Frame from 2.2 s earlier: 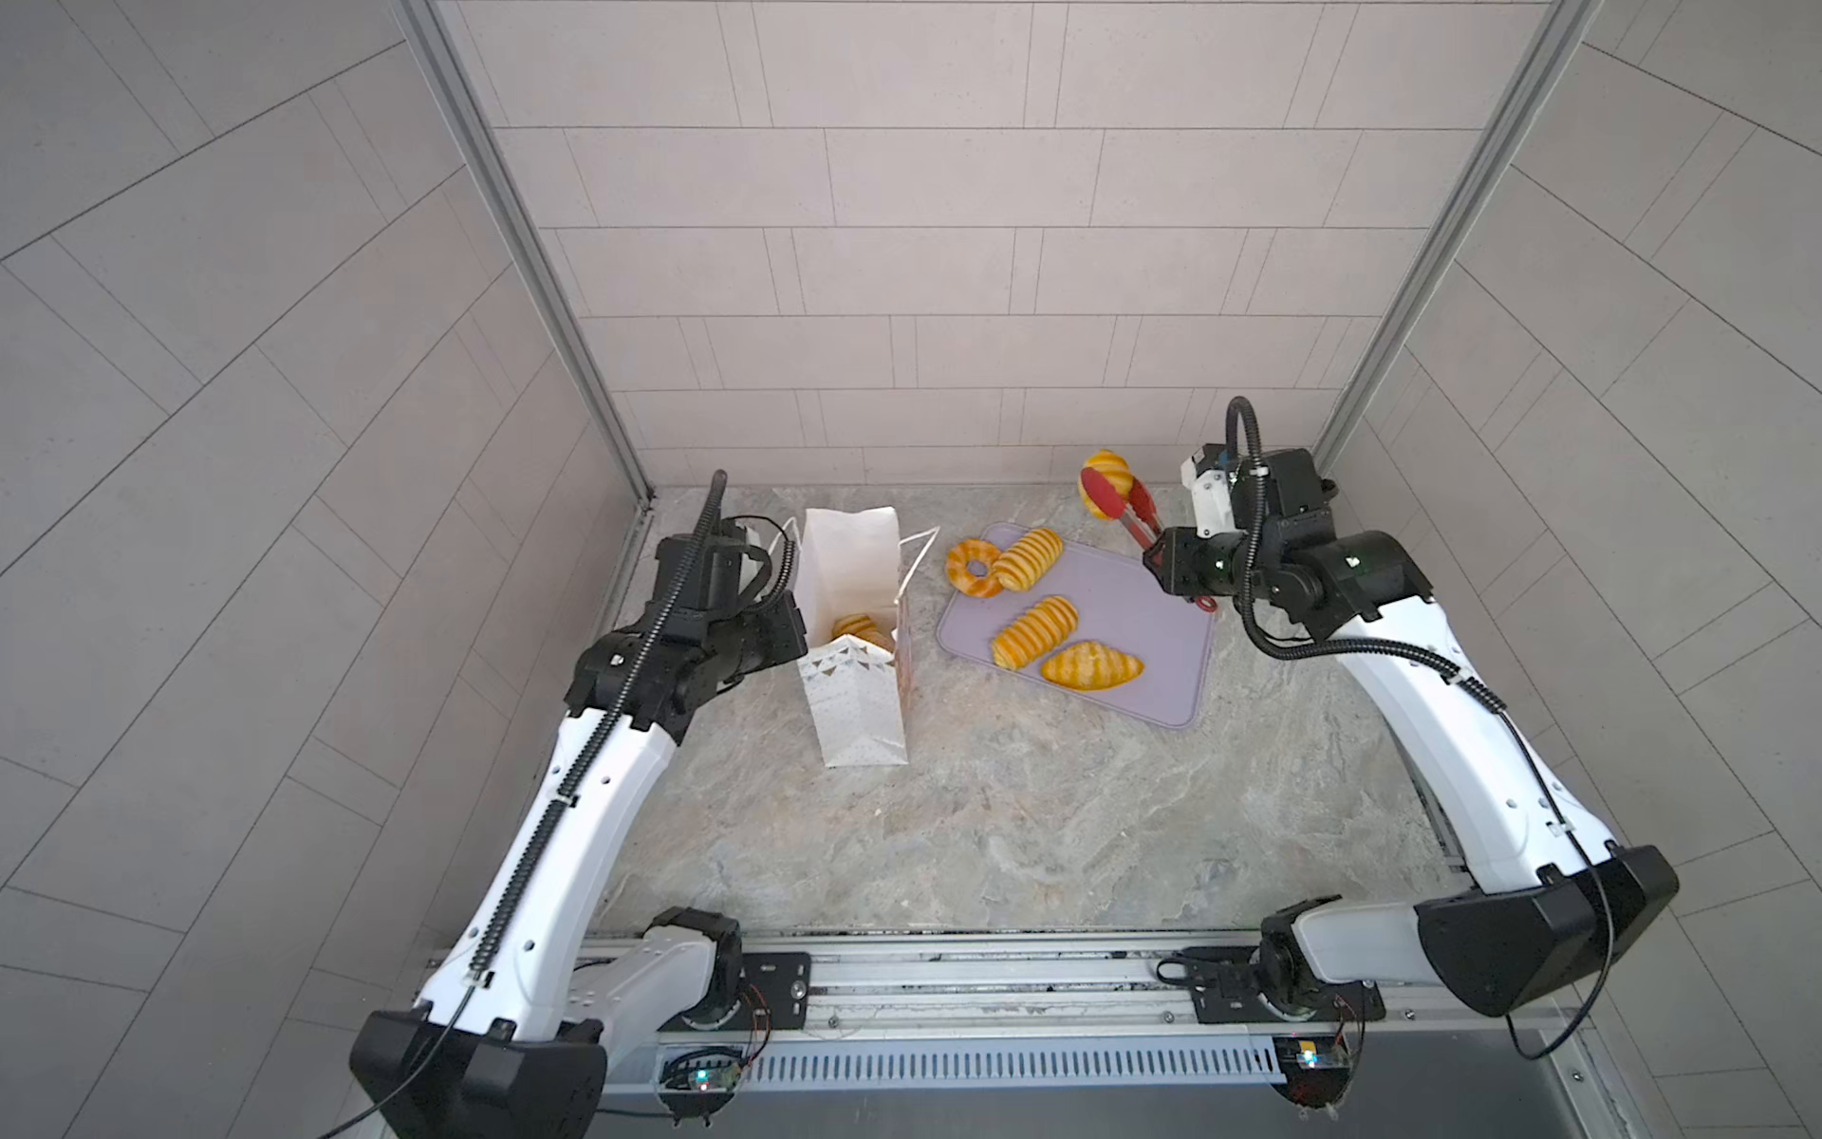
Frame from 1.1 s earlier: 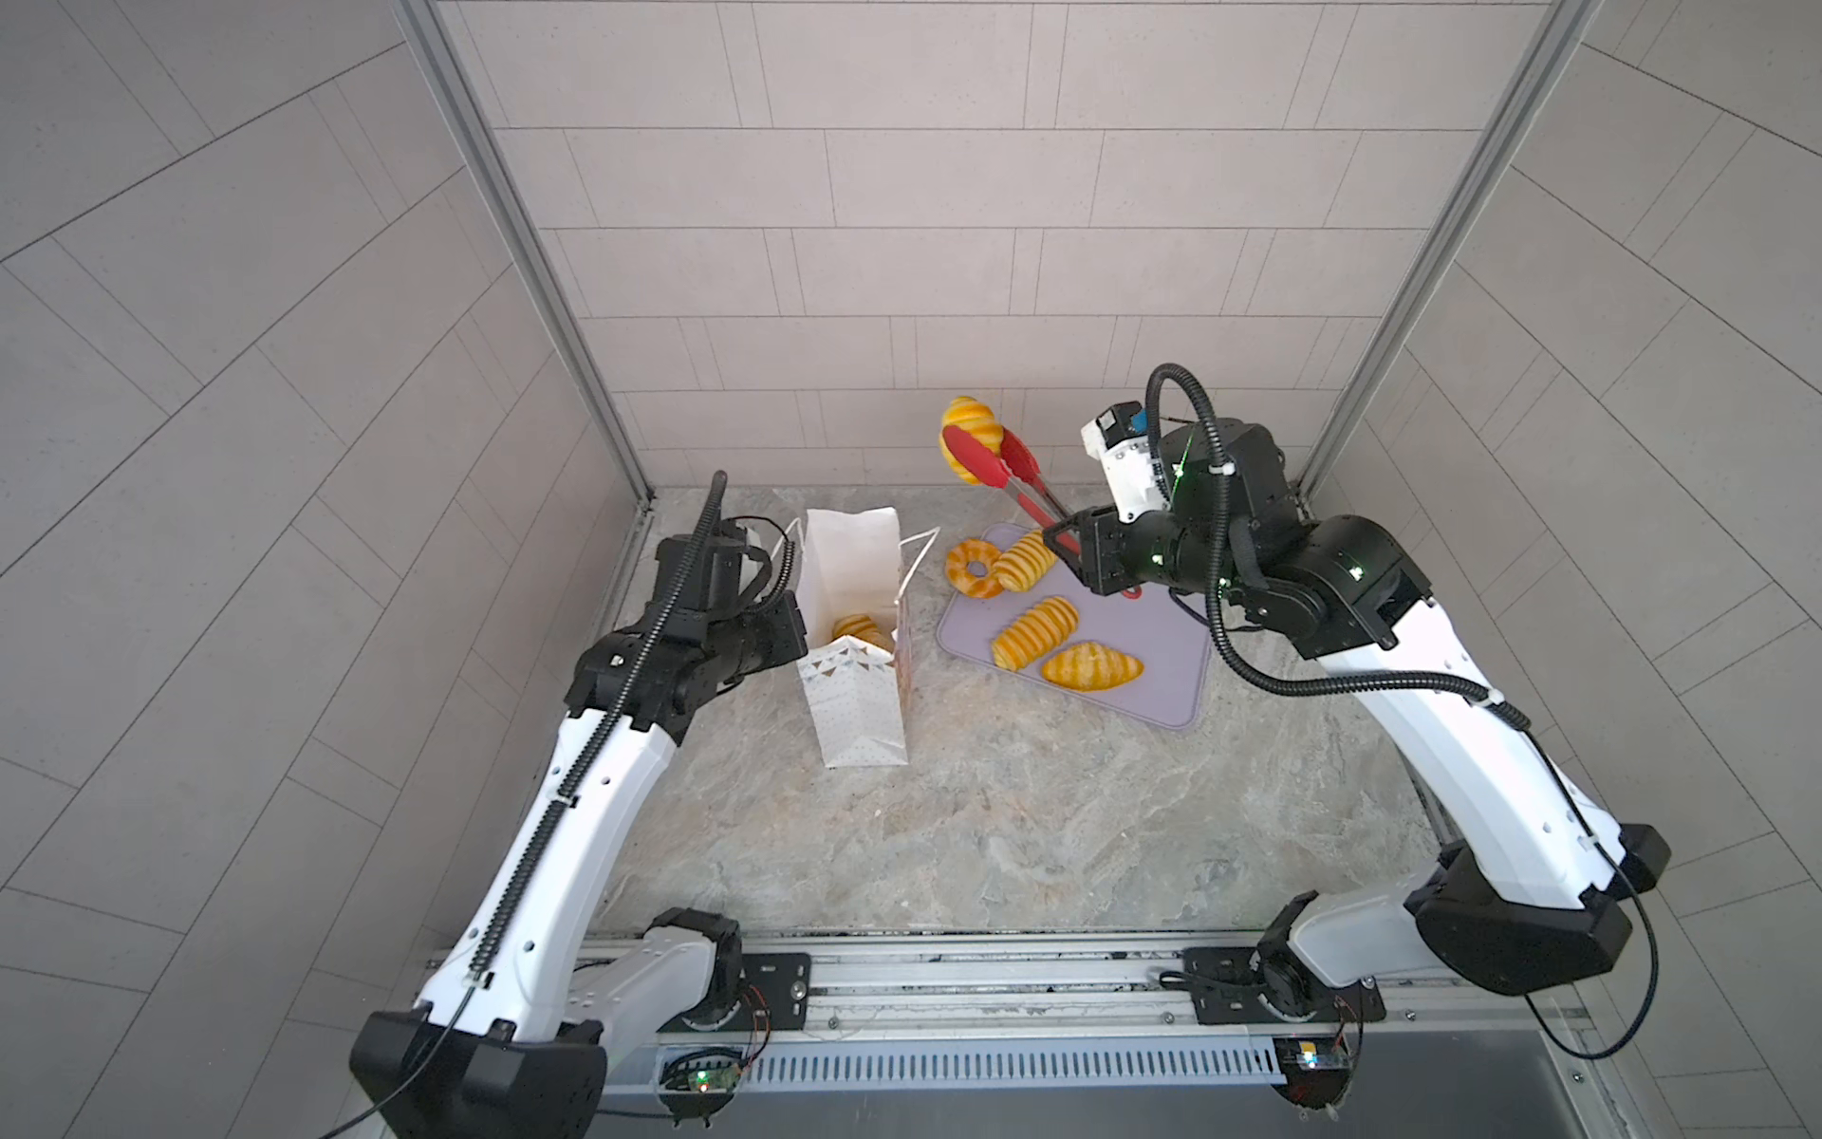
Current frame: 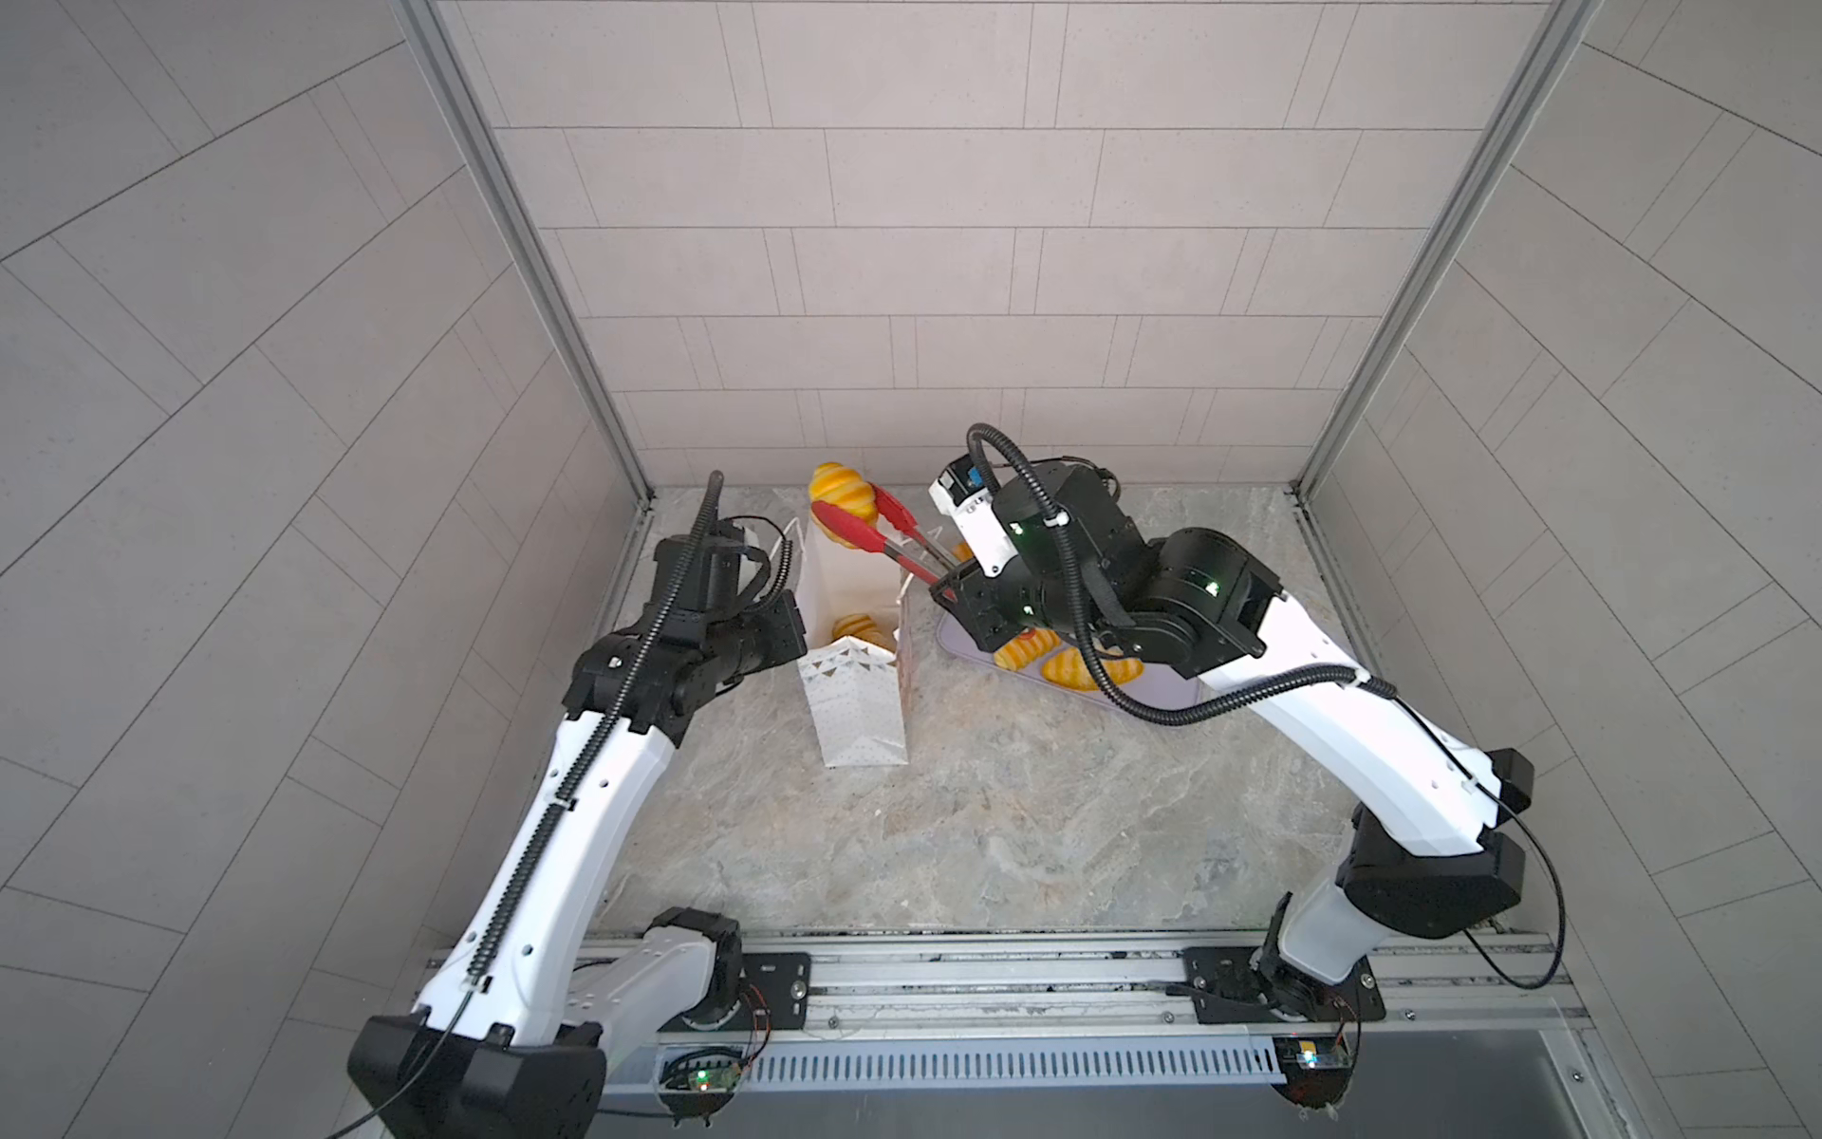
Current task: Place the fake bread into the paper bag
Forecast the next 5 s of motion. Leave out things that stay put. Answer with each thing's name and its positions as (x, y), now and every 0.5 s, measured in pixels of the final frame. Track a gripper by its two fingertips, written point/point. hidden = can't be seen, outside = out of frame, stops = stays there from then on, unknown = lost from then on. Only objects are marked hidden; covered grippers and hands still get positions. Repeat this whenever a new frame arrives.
round striped bread roll: (840, 498) (840, 527) (848, 547) (852, 574) (848, 621) stops
red tongs: (914, 558) (908, 575) (911, 587) (914, 587) (920, 579) (961, 543) (1056, 510) (1113, 532) (1099, 550) (1080, 566) (1069, 576)
right gripper: (931, 589)/(954, 569) (925, 607)/(945, 584) (922, 621)/(945, 595) (922, 621)/(948, 592) (926, 613)/(953, 586) (959, 576)/(988, 555) (1045, 538)/(1076, 524) (1096, 550)/(1125, 535) (1079, 564)/(1107, 552) (1062, 573)/(1091, 562) (1052, 582)/(1078, 568)

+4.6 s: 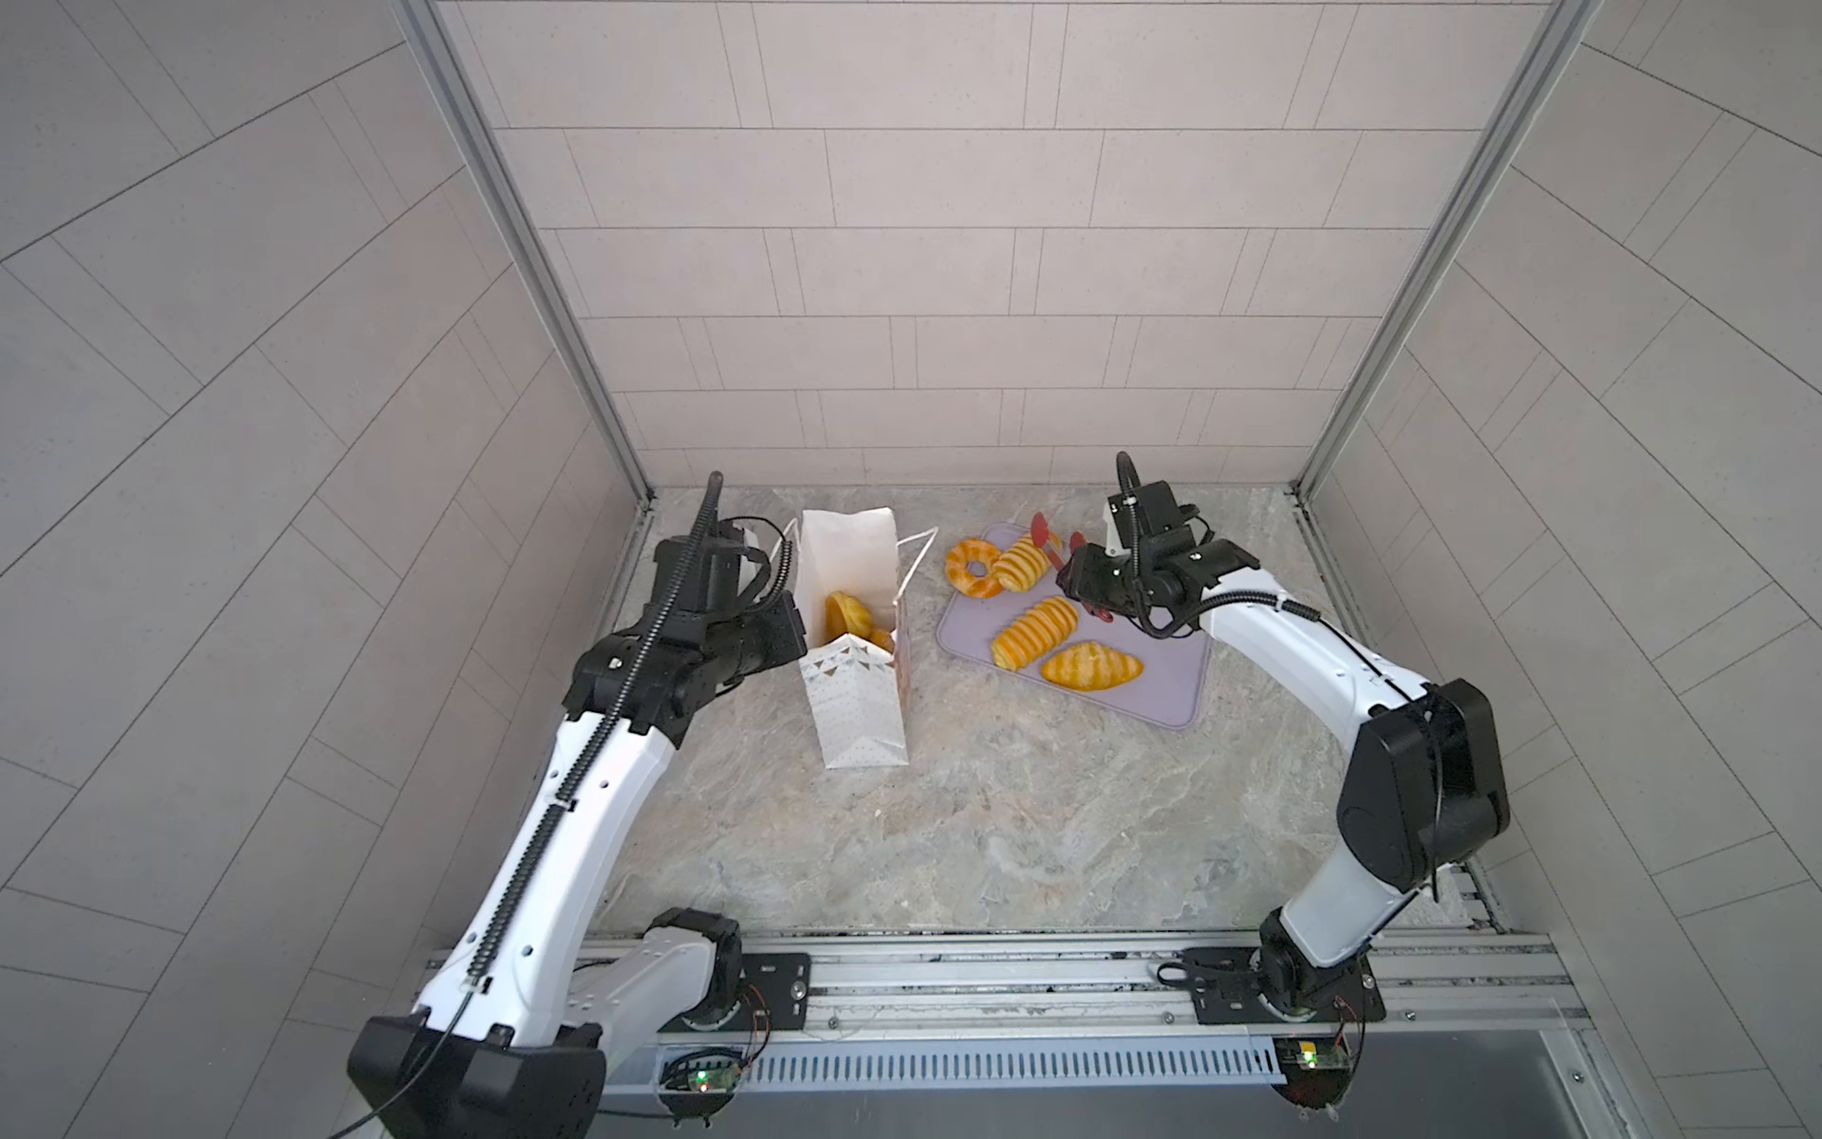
long ridged bread: (1028, 558) (1028, 558) (1028, 558) (1028, 558) (1026, 558) (1028, 550) (1043, 528) (1063, 497) (1055, 455) (1002, 431) (940, 426)
red tongs: (1076, 569) (1068, 578) (1060, 575) (1052, 573) (1049, 574) (1054, 569) (1074, 555) (1100, 536) (1101, 505) (1060, 490) (1008, 489)
right gripper: (1059, 575)/(1088, 564) (1051, 584)/(1076, 569) (1044, 581)/(1070, 566) (1037, 579)/(1063, 562) (1038, 581)/(1059, 564) (1045, 579)/(1065, 564) (1066, 568)/(1085, 554) (1093, 552)/(1111, 537) (1094, 524)/(1114, 512) (1058, 514)/(1081, 503) (1012, 518)/(1037, 506)

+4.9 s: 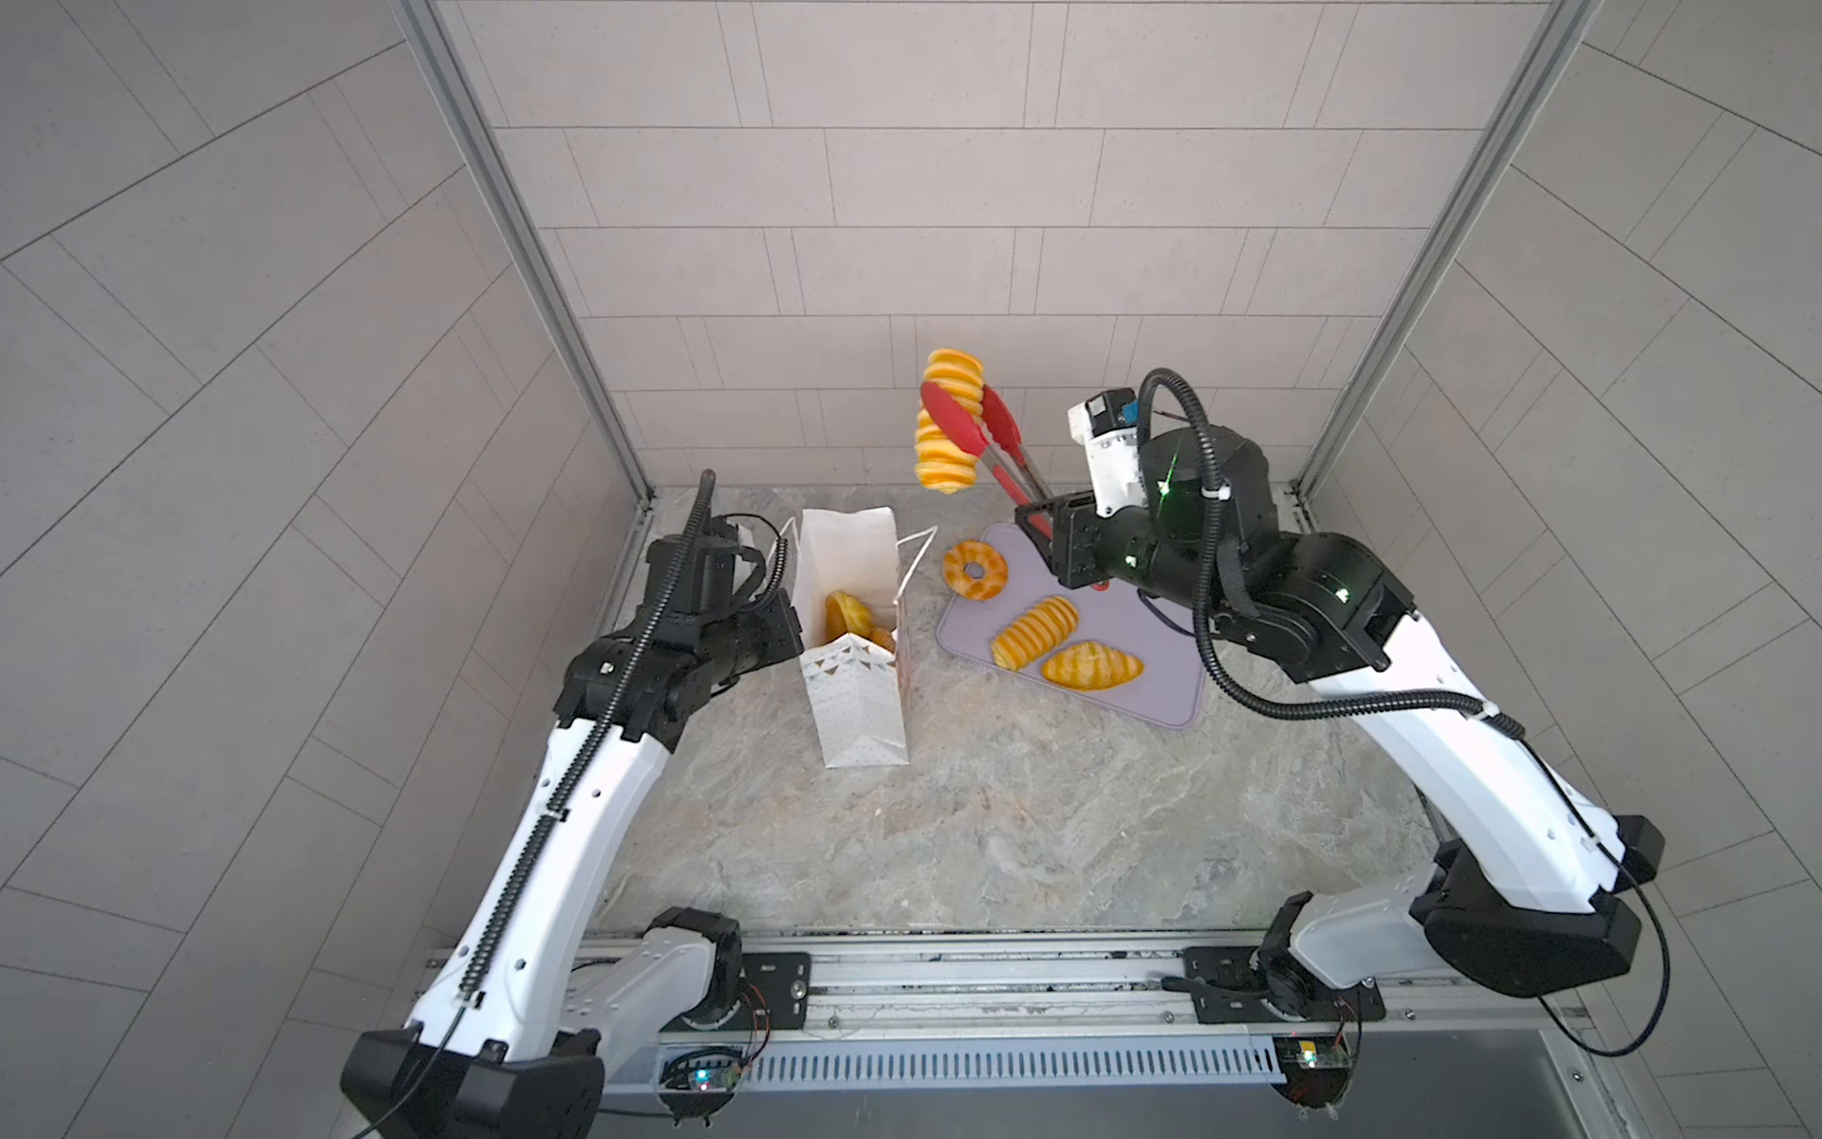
long ridged bread: (948, 419) (910, 456) (872, 493) (834, 530) (842, 552) (856, 605) (860, 633) stops
red tongs: (1016, 484) (976, 511) (937, 537) (897, 564) (899, 578) (901, 582) (911, 574) (939, 540) (1039, 510) (1060, 527) (1042, 550)
right gripper: (1019, 513)/(1045, 501) (982, 541)/(1008, 528) (945, 569)/(971, 554) (908, 598)/(934, 581) (904, 614)/(932, 593) (902, 621)/(933, 595) (909, 612)/(940, 586) (936, 582)/(967, 559) (1022, 543)/(1056, 527) (1042, 545)/(1072, 532) (1028, 561)/(1053, 550)

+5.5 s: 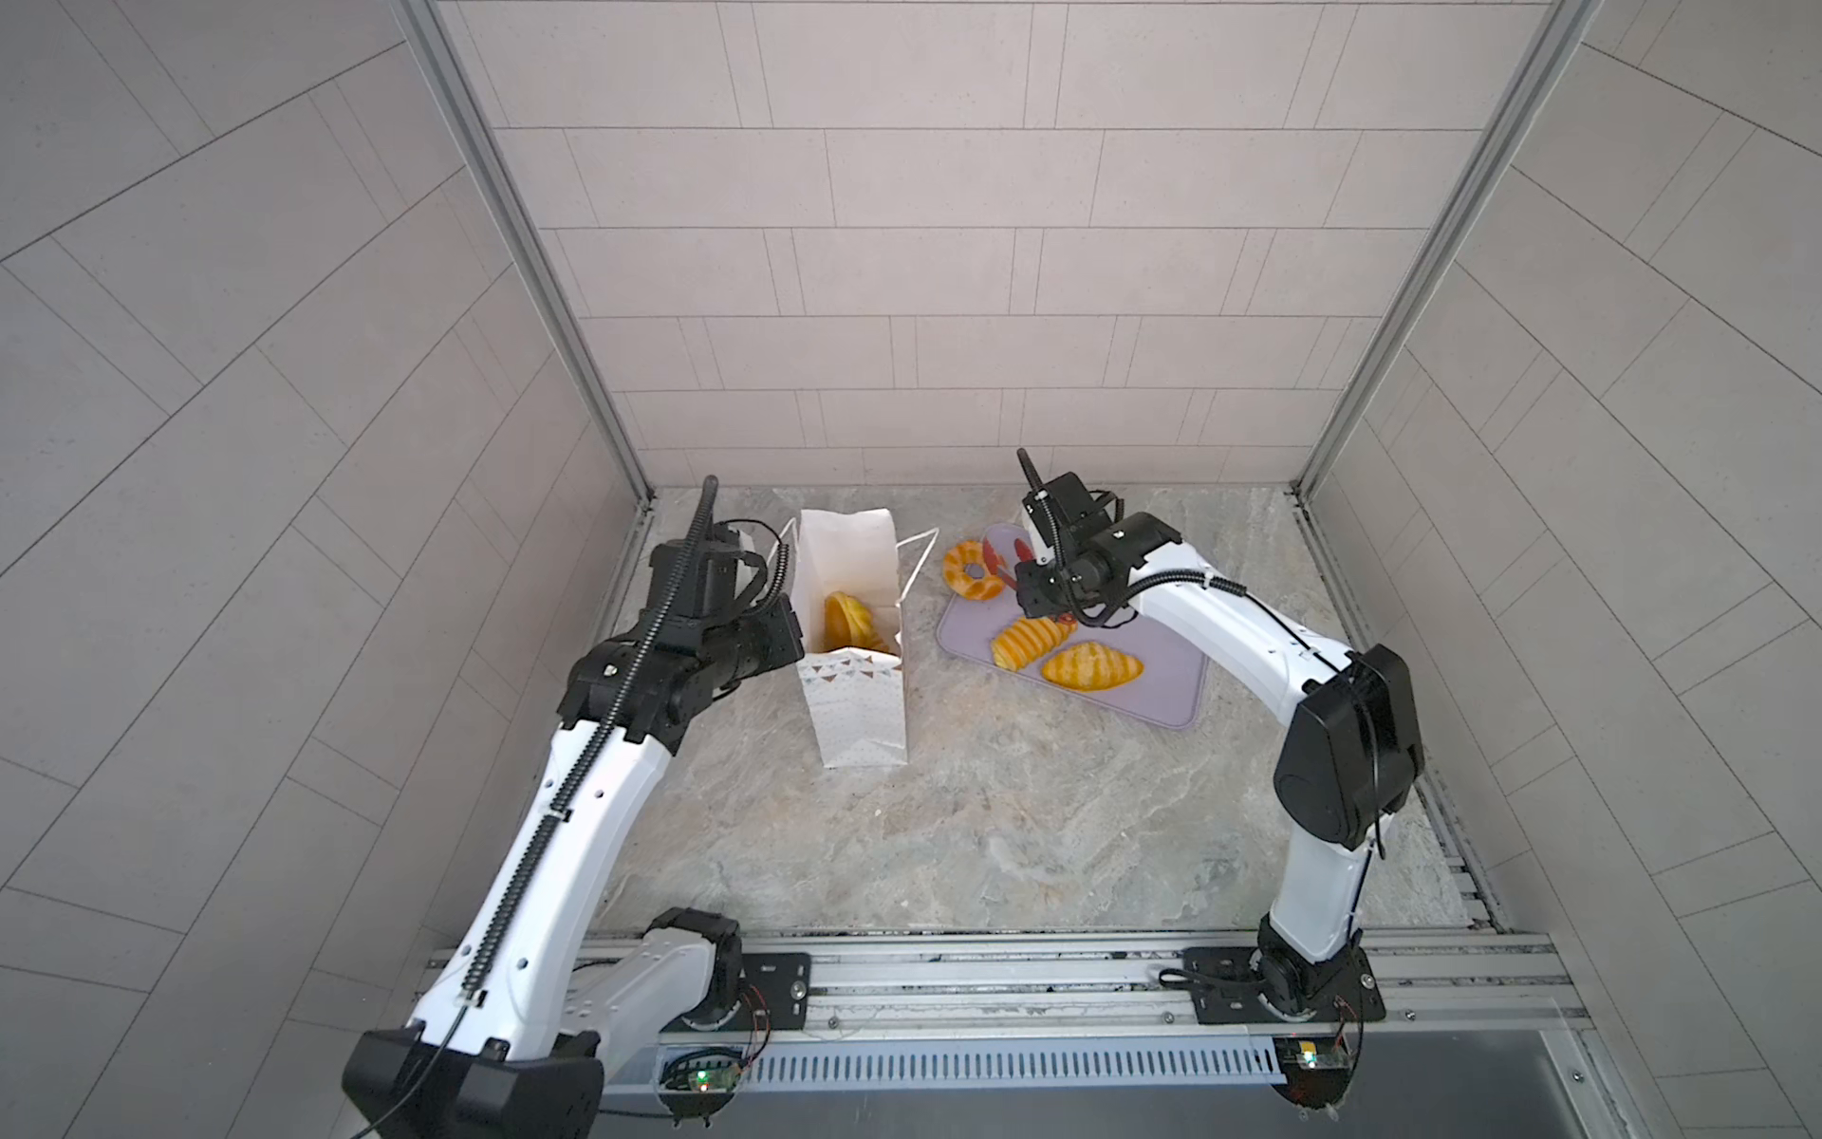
ring-shaped bread: (974, 569) (974, 569) (974, 569) (974, 569) (976, 569) (981, 572) (982, 572) (993, 555) (1010, 527) (1027, 498) (1029, 448)
red tongs: (1025, 575) (1022, 584) (1019, 581) (1019, 583) (1024, 591) (1027, 590) (1030, 587) (1045, 577) (1070, 561) (1094, 544) (1107, 512)
right gripper: (1016, 584)/(1039, 569) (1011, 587)/(1033, 572) (1007, 584)/(1027, 569) (1005, 584)/(1023, 569) (1012, 589)/(1024, 574) (1014, 587)/(1025, 573) (1015, 583)/(1027, 570) (1033, 575)/(1045, 563) (1062, 565)/(1075, 552) (1090, 554)/(1104, 540) (1103, 530)/(1119, 516)

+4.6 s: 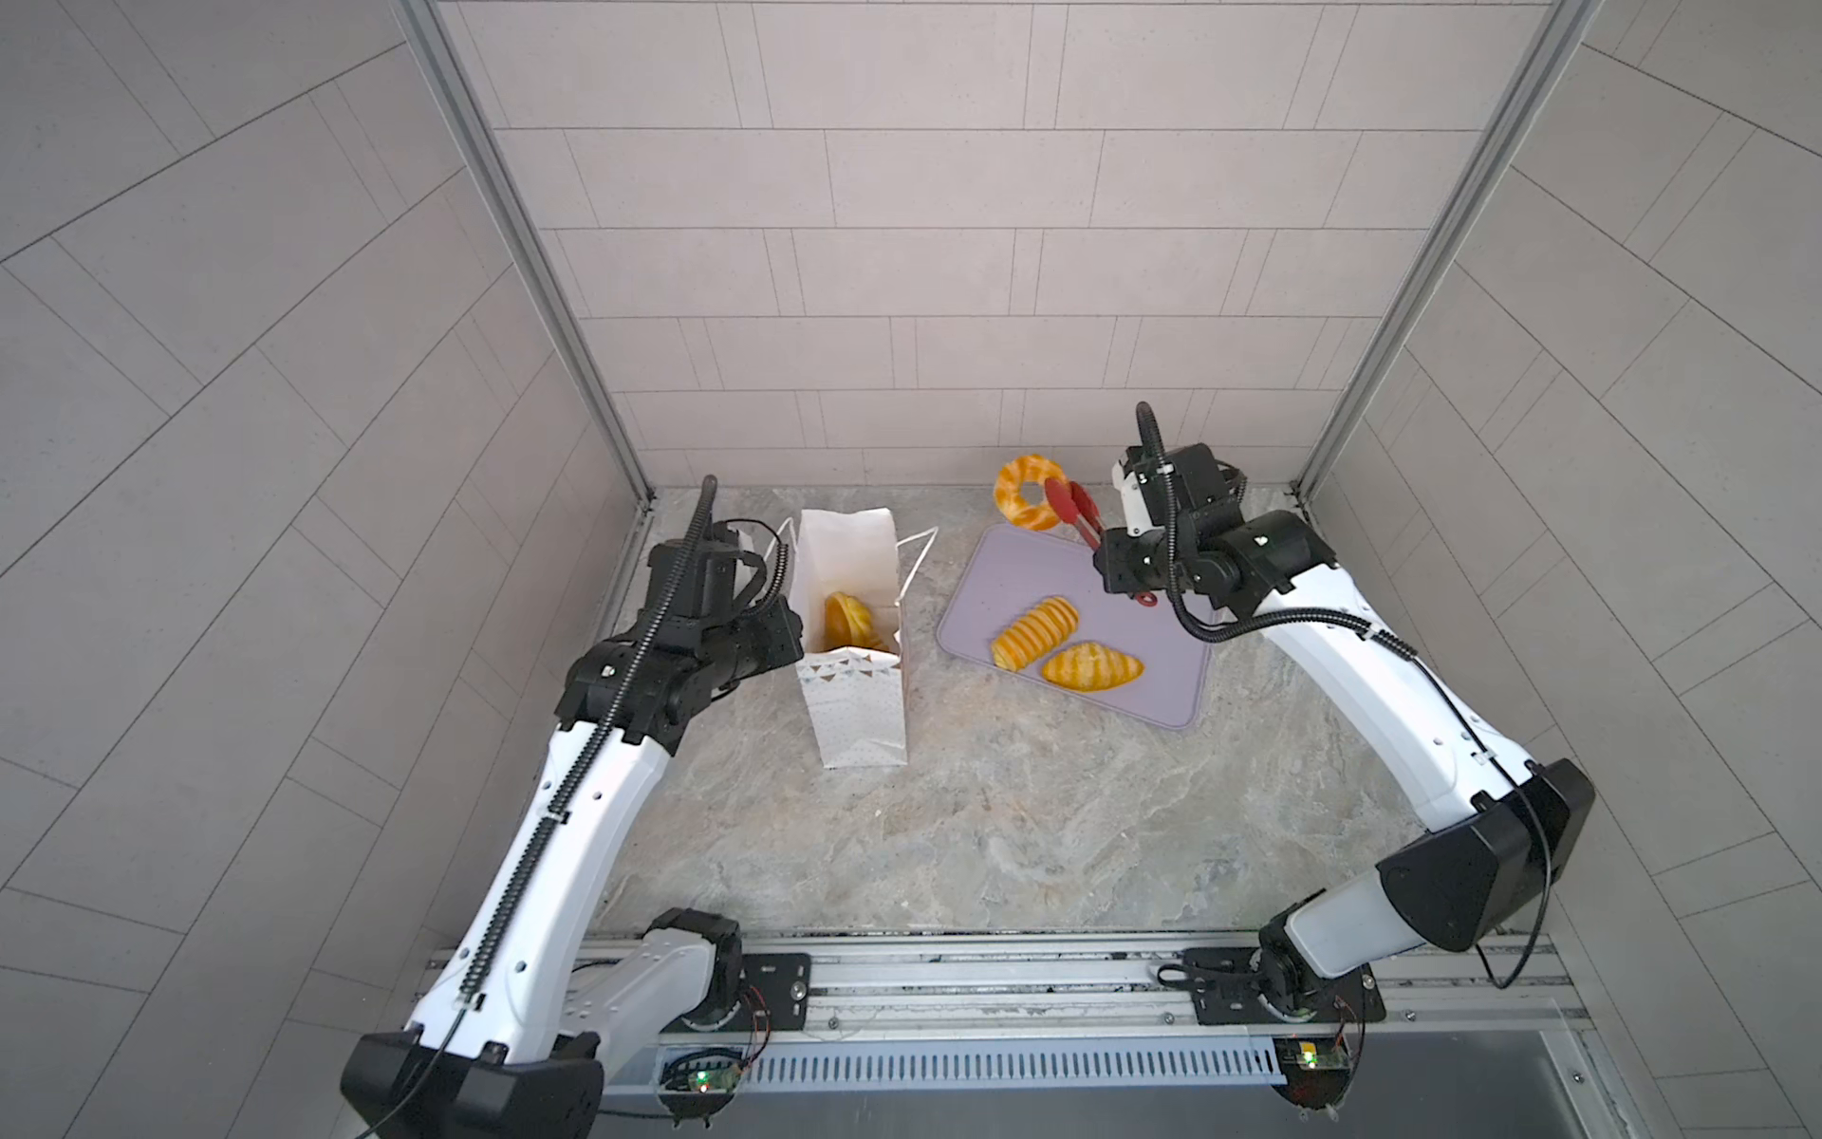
ring-shaped bread: (1031, 493) (1028, 437) (979, 421) (905, 424) (856, 469) (848, 506) (855, 538) (859, 551) (870, 583) (888, 624) (888, 624)
red tongs: (1099, 541) (1110, 505) (1076, 495) (1019, 498) (965, 529) (950, 551) (949, 574) (952, 577) (954, 574) (961, 560) (994, 541)
right gripper: (1096, 552)/(1110, 538) (1105, 525)/(1121, 510) (1073, 521)/(1090, 507) (1022, 530)/(1039, 515) (972, 558)/(989, 544) (959, 582)/(976, 568) (957, 602)/(974, 588) (957, 607)/(976, 590) (956, 605)/(982, 582) (960, 592)/(990, 569) (990, 576)/(1021, 557)

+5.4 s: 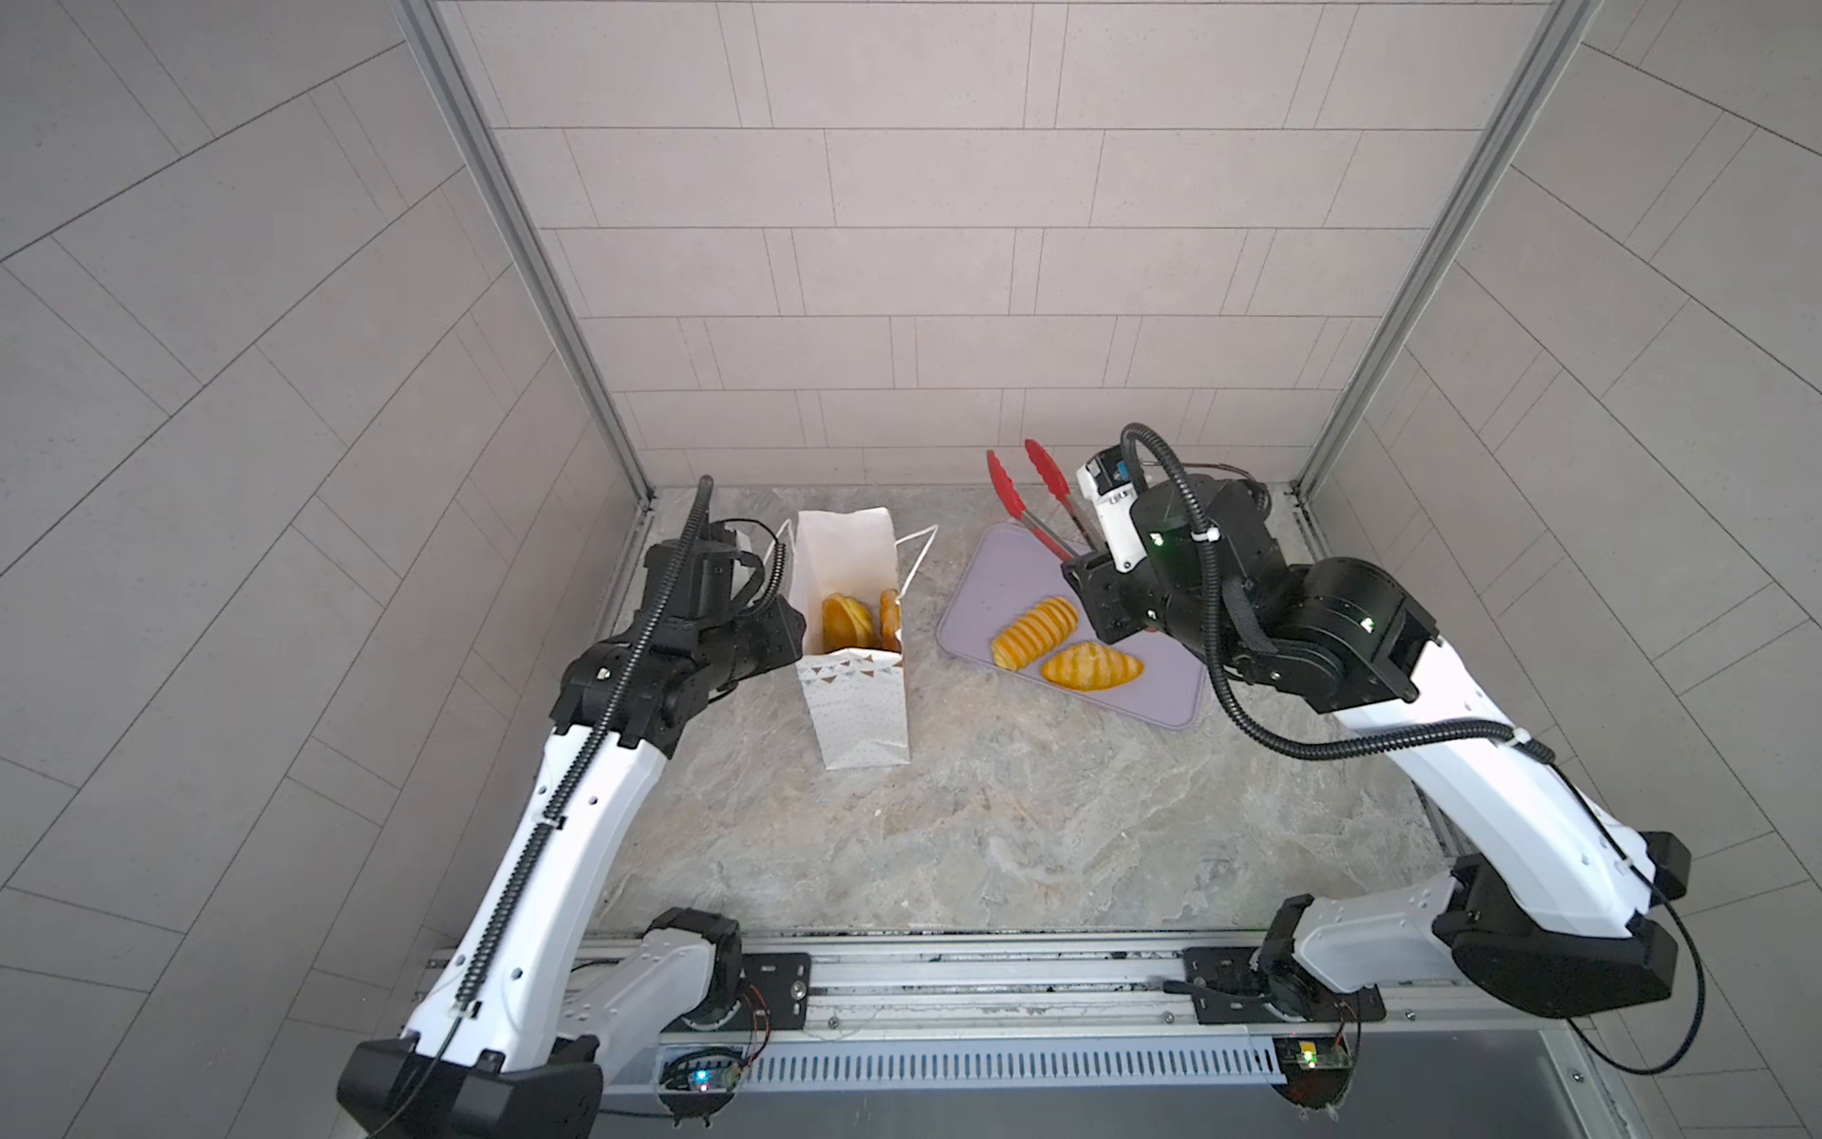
red tongs: (1073, 530) (1153, 626) (1181, 679) (1187, 701) (1182, 698) (1175, 702) (1170, 706) (1168, 704) (1172, 692) (1179, 673) (1176, 652)
right gripper: (1065, 567)/(1096, 552) (1142, 644)/(1170, 629) (1167, 694)/(1193, 680) (1170, 710)/(1196, 696) (1165, 707)/(1188, 693) (1157, 713)/(1180, 699) (1153, 718)/(1175, 703) (1155, 716)/(1171, 701) (1163, 705)/(1177, 691) (1170, 685)/(1185, 673) (1167, 663)/(1181, 652)

